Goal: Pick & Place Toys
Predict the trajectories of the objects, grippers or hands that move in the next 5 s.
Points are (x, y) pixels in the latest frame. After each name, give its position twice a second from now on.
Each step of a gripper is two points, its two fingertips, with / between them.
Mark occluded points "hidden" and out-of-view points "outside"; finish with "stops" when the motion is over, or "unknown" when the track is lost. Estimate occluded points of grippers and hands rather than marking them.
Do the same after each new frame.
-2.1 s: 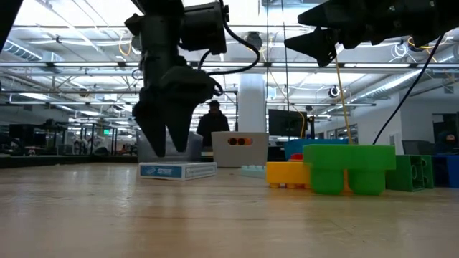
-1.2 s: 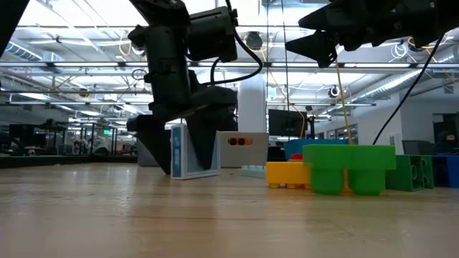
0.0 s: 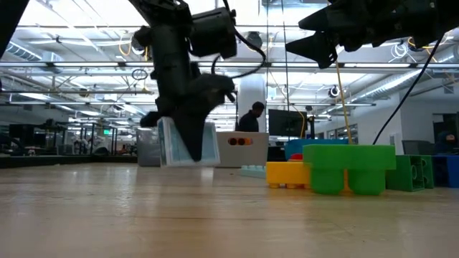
blue and white card box: (189, 143) (173, 91) (176, 130) (177, 142) (178, 146) stops
robot's left gripper: (194, 160)/(200, 158) (176, 100)/(180, 99) (180, 136)/(184, 135) (182, 141)/(193, 138) (169, 126)/(189, 120) (173, 127)/(193, 125) (193, 123)/(211, 117) (181, 131)/(198, 130) (177, 116)/(191, 115) (193, 83)/(204, 76) (168, 65)/(171, 52)
robot's right gripper: (297, 24)/(286, 47) (298, 24)/(287, 47) (298, 26)/(287, 48) (298, 26)/(287, 48) (298, 26)/(287, 48) (298, 26)/(287, 48) (298, 26)/(287, 48) (298, 27)/(287, 49) (299, 30)/(288, 51) (298, 28)/(288, 49) (323, 67)/(325, 75)

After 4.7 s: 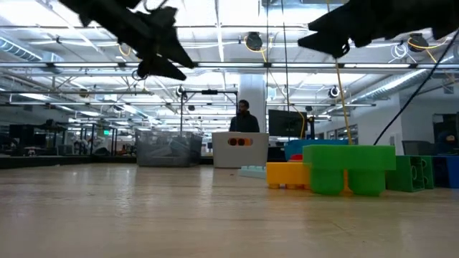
robot's left gripper: (188, 76)/(195, 64) (149, 54)/(148, 38) (118, 77)/(105, 60) (101, 79)/(85, 65) (107, 81)/(97, 70) (110, 89)/(102, 77) stops
robot's right gripper: (307, 26)/(299, 42) (338, 104)/(344, 108) (337, 134)/(348, 139) (340, 148)/(354, 151) (334, 163)/(346, 164) (334, 156)/(341, 157) (301, 105)/(306, 109) (304, 139)/(310, 141) (297, 154)/(304, 156) (291, 119)/(298, 122) (267, 39)/(264, 51)

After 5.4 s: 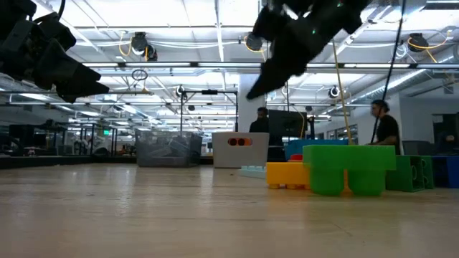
flat light blue block: (257, 172) (257, 172) (260, 172) (263, 172) (263, 172) (269, 141) (274, 109) hidden hidden hidden hidden
robot's right gripper: (253, 91)/(250, 99) (263, 163)/(263, 163) (271, 159)/(271, 155) (266, 156)/(269, 156) (271, 175)/(272, 174) (270, 170)/(271, 170) (264, 100)/(267, 104) (297, 112)/(301, 113) (316, 148)/(321, 148) (314, 149)/(321, 149) (304, 129)/(314, 129)

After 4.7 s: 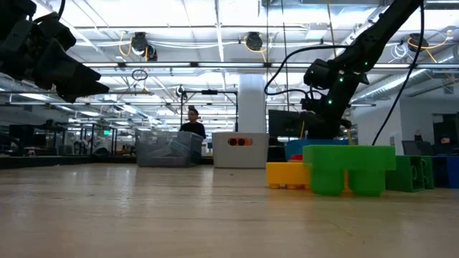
blue block: hidden hidden hidden hidden hidden hidden hidden hidden hidden (317, 155) (309, 138)
dark green block: (409, 173) (409, 173) (409, 173) (409, 173) (418, 174) (427, 174) (431, 175) stops
robot's right gripper: (310, 147)/(319, 147) (294, 109)/(301, 111) (296, 112)/(288, 117) (348, 143)/(319, 144) (352, 153)/(321, 148) (359, 145)/(326, 144) (375, 151)/(339, 153) (356, 163)/(327, 159) (335, 152)/(317, 151) (319, 146)/(316, 146) (296, 104)/(296, 104)

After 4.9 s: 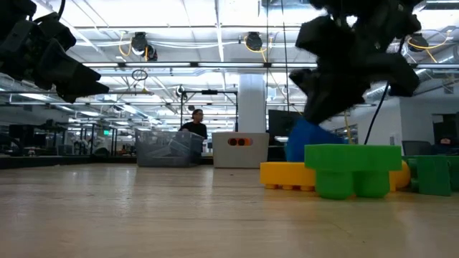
blue block: (312, 144) (299, 113) (292, 93) (309, 121) (315, 138) (312, 144) (310, 146) hidden hidden hidden hidden
robot's right gripper: (303, 123)/(303, 123) (284, 61)/(284, 61) (293, 84)/(294, 84) (314, 115)/(314, 115) (318, 134)/(318, 134) (314, 132)/(314, 132) (311, 138)/(311, 138) (309, 138)/(312, 138) (300, 120)/(308, 120) (290, 59)/(294, 65) (366, 108)/(376, 112)

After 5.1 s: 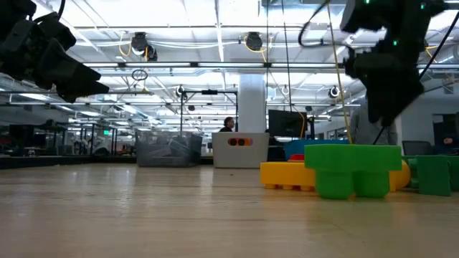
robot's right gripper: (373, 120)/(386, 124) (371, 149)/(389, 154) (362, 158)/(378, 162) (373, 162)/(381, 163) (364, 158)/(370, 160) (342, 147)/(350, 149) (362, 152)/(368, 151) (356, 150)/(361, 151) (361, 165)/(364, 163) (352, 151)/(354, 152) (308, 117)/(313, 120)

